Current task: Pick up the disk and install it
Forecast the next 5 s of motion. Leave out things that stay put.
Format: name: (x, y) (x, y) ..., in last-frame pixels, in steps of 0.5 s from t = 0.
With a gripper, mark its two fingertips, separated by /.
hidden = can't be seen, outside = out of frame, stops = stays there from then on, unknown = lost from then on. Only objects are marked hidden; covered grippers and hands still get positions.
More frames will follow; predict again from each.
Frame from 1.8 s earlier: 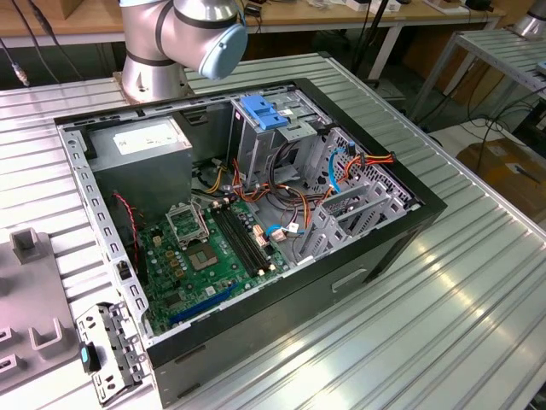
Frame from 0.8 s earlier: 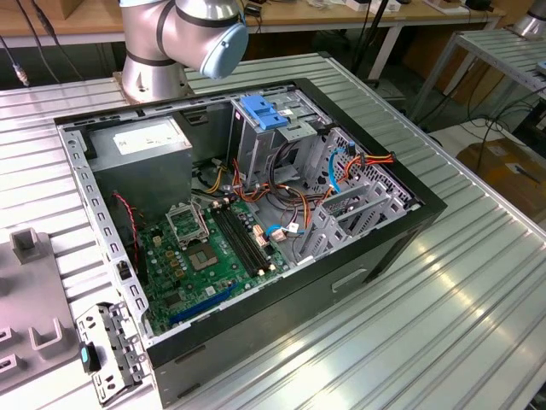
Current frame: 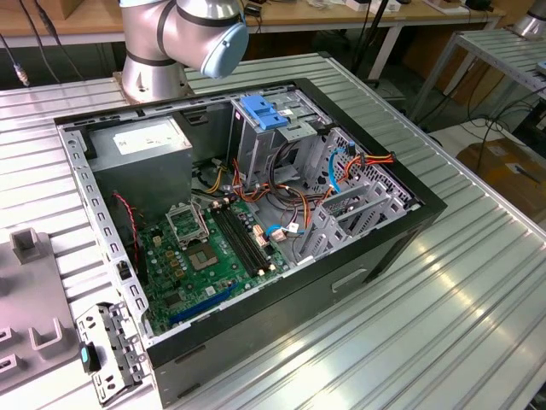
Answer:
hard disk in blue caddy: hidden hidden (3, 115) (5, 109) (7, 102) (9, 97) (12, 89) (14, 82) (16, 77) (19, 72) (23, 68)

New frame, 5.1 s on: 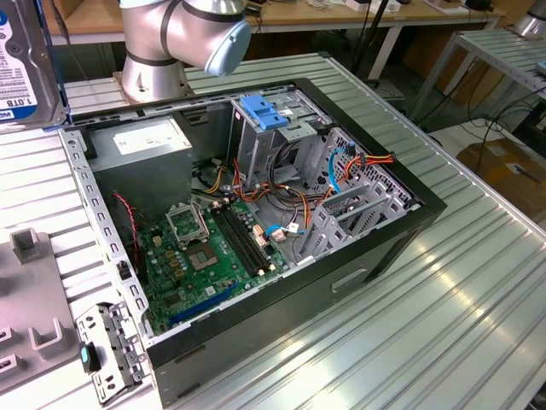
hard disk in blue caddy: (24, 67) (29, 64) (39, 59) (49, 57) (61, 54) (77, 51) (93, 49) (109, 48) (126, 47) (143, 46) (156, 46)
gripper: outside outside outside outside (8, 14)/(13, 29) (26, 13)/(32, 27) (43, 12)/(50, 26) (67, 11)/(75, 24) (90, 9)/(99, 23) (109, 9)/(118, 22) (127, 8)/(137, 21)

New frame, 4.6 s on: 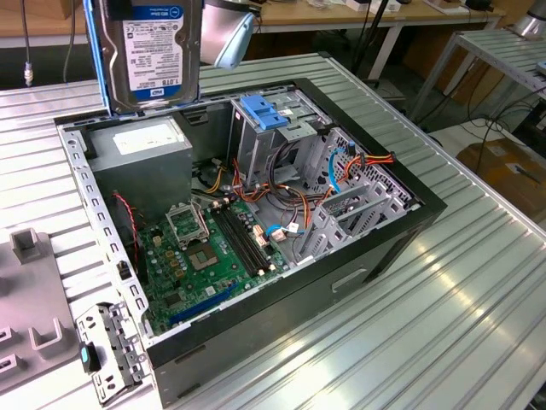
hard disk in blue caddy: (147, 45) (158, 46) (164, 48) (168, 51) (170, 53) (172, 56) (173, 57) (174, 58) (176, 61) (179, 64) (180, 66)
gripper: (113, 8)/(122, 21) (129, 8)/(138, 21) (132, 12)/(142, 25) (137, 16)/(147, 29) (140, 20)/(151, 34) (141, 21)/(151, 34) (141, 22)/(152, 35) (142, 23)/(153, 36) (144, 25)/(155, 39) (147, 28)/(157, 42) (148, 30)/(159, 44)

